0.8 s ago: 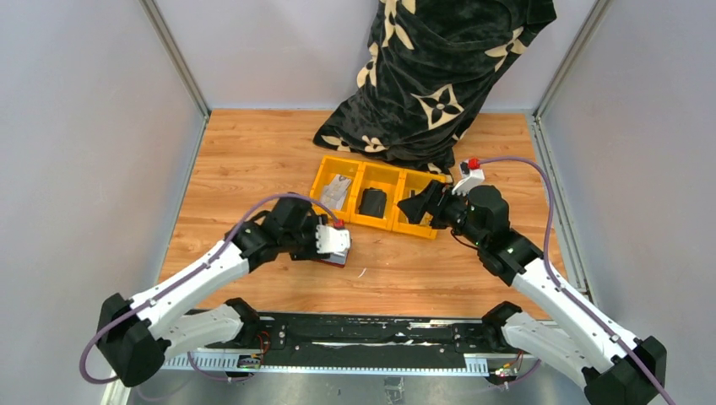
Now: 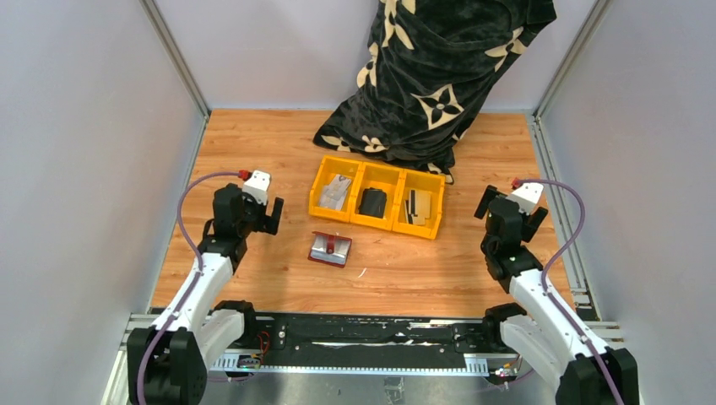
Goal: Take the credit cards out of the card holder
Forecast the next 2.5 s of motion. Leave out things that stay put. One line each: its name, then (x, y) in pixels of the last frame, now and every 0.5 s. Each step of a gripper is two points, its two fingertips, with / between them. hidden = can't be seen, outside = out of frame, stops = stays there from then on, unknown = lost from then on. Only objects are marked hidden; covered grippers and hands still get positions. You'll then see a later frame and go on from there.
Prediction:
robot's left gripper: (246, 203)/(276, 212) (242, 199)/(274, 201) (242, 197)/(273, 196) stops
robot's right gripper: (494, 200)/(527, 214) (501, 209)/(531, 224) (487, 206)/(519, 216) (479, 203)/(511, 208) stops

